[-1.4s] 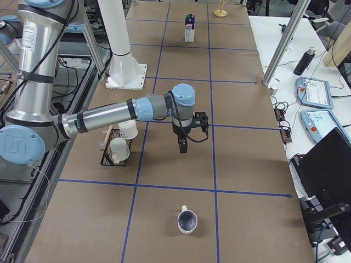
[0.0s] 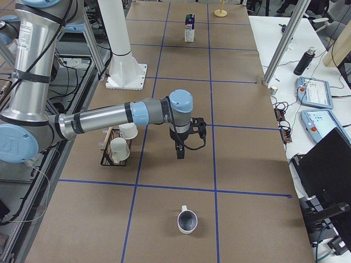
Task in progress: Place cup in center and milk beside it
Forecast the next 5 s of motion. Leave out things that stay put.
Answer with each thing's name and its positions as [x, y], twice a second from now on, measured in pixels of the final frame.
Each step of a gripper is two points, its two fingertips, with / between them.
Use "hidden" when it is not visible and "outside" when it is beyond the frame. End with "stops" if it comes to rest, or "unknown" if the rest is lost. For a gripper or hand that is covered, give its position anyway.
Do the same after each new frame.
white cup with dark interior: [187, 221] [187, 221] [187, 221] [187, 221] [187, 221] [187, 221] [187, 221] [187, 221] [188, 217] [196, 174] [204, 131]
robot's right gripper: [178, 141]/[180, 157] [179, 166]/[182, 185] [187, 184]/[190, 205] [191, 198]/[195, 220] [189, 207]/[192, 228] [184, 216]/[187, 237] [184, 221]/[187, 240] [188, 226]/[189, 238] [191, 230]/[191, 231] [210, 201]/[210, 202] [216, 142]/[217, 143]

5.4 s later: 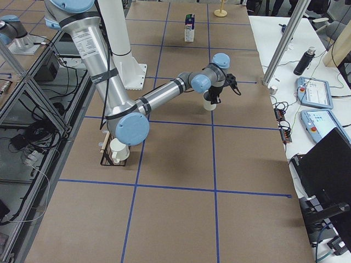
white cup with dark interior: [210, 101] [213, 80] [214, 75] [214, 74] [214, 75] [214, 75] hidden hidden hidden hidden hidden
robot's left gripper: outside/[197, 1] outside/[197, 1] outside/[197, 1] outside/[197, 0] outside outside [196, 1]/[198, 5] [192, 9]/[193, 14] [192, 12]/[192, 17] [192, 13]/[192, 19] [193, 15]/[193, 20]
robot's right gripper: [212, 104]/[213, 105] [216, 79]/[216, 80] [216, 75]/[217, 75] [216, 77]/[217, 77] [216, 74]/[216, 75] [216, 65]/[221, 73] [218, 70]/[221, 80] [208, 88]/[210, 100] [204, 94]/[206, 107] stops

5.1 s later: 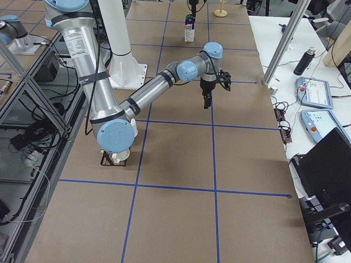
blue and white milk carton: [189, 28] [189, 28] [189, 28] [189, 28] [192, 29] [201, 33] [208, 41] [215, 50] [221, 58] stops
robot's left gripper: [193, 15]/[193, 21] [192, 17]/[192, 22] [190, 18]/[189, 24] [189, 19]/[189, 24] [191, 20]/[190, 24] [200, 23]/[201, 27] [216, 35]/[217, 40] [222, 46]/[223, 51] [221, 49]/[222, 54] [222, 48]/[223, 55] [224, 36]/[225, 42]
robot's right gripper: [204, 96]/[206, 108] [204, 96]/[205, 108] [203, 96]/[205, 108] [203, 96]/[205, 109] [203, 100]/[204, 113] [196, 113]/[196, 127] [194, 117]/[194, 131] stops

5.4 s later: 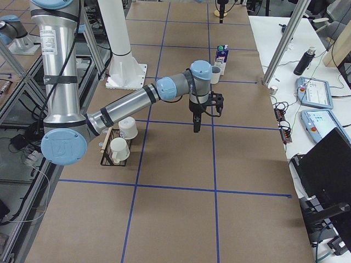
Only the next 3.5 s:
robot's left gripper: [221, 17]/[220, 23] outside/[204, 3] outside/[196, 1] stops
robot's right gripper: [196, 117]/[196, 132] [198, 118]/[198, 132] [197, 118]/[196, 133] [194, 122]/[193, 138] [195, 120]/[197, 136] [195, 115]/[198, 129] stops

